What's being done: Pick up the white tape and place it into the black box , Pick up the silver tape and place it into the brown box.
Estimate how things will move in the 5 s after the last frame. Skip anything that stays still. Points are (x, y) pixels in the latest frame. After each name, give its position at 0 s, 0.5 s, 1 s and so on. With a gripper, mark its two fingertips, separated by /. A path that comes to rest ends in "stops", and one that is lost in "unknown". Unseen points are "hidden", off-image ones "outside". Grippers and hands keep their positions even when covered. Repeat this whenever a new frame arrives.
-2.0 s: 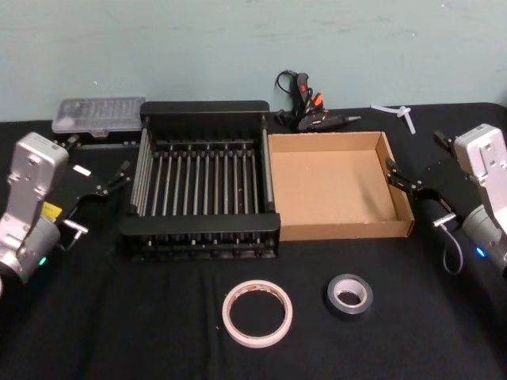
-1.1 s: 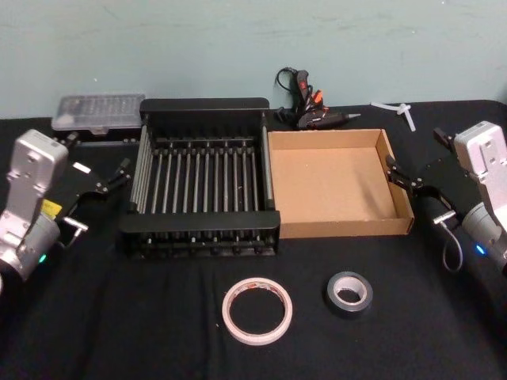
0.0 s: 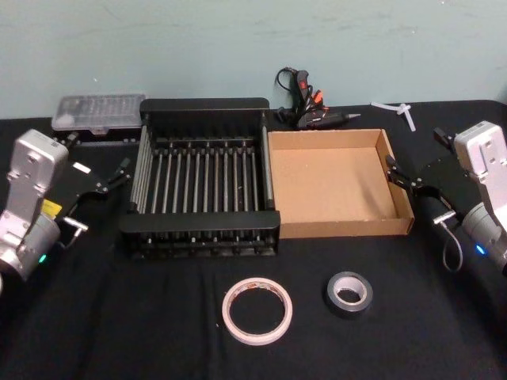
robot's right gripper: (390, 153)/(435, 129) (389, 151)/(434, 129) (384, 154)/(430, 132) (372, 174)/(415, 150) (356, 225)/(396, 197) (355, 262)/(392, 231) (350, 276)/(385, 245) (344, 278)/(380, 249) (342, 282)/(377, 253) (342, 282)/(377, 253) (349, 275)/(369, 258)

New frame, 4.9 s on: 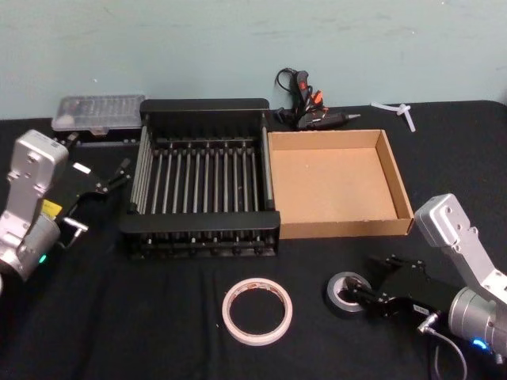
silver tape roll: (349, 295) (353, 291) (352, 268) (348, 231) (344, 195) (341, 177) (339, 171) (337, 165) (339, 167) (341, 171) (343, 173)
robot's right gripper: (347, 276)/(371, 257) (357, 270)/(364, 264) (359, 269)/(364, 265) (356, 238)/(361, 233) (351, 182)/(357, 177) (352, 140)/(359, 136) (345, 138)/(352, 135) (345, 143)/(351, 140) (336, 145)/(358, 135) (328, 149)/(366, 131) (328, 150)/(367, 131)

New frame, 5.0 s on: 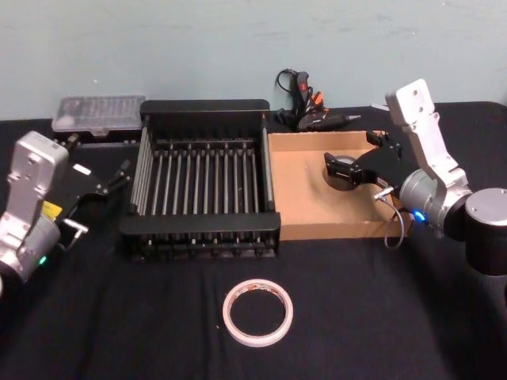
robot's right gripper: (328, 150)/(367, 131) (327, 155)/(366, 133) (322, 205)/(357, 173) (301, 265)/(331, 225) (274, 290)/(301, 248) (262, 299)/(289, 259) (257, 299)/(283, 260) (254, 300)/(280, 261) (255, 301)/(281, 262) stops

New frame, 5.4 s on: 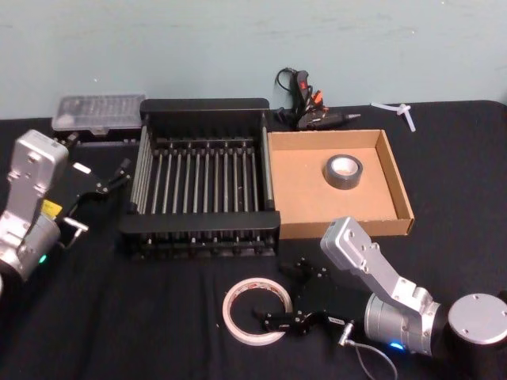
white tape roll: (257, 313) (257, 313) (256, 313) (258, 310) (261, 308) (267, 265) (271, 209) (258, 153) (245, 152) (232, 151) (223, 153)
robot's right gripper: (254, 305)/(280, 264) (256, 300)/(277, 268) (264, 290)/(272, 278) (268, 287)/(271, 282) (267, 274)/(270, 269) (277, 236)/(280, 230) (284, 171)/(288, 166) (270, 110)/(274, 106) (242, 104)/(247, 100) (236, 123)/(240, 119) (233, 123)/(241, 117)

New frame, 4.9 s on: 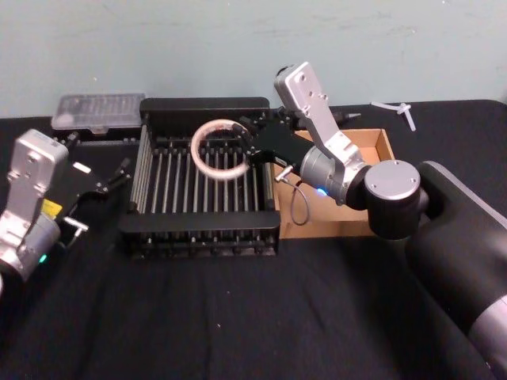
white tape roll: (222, 150) (225, 166) (229, 182) stops
robot's right gripper: (235, 122)/(240, 118) (226, 127)/(246, 111) (218, 133)/(254, 105) (220, 130)/(256, 103) (265, 97)/(304, 74) (331, 91)/(374, 74) (352, 126)/(394, 112) (349, 139)/(390, 125) stops

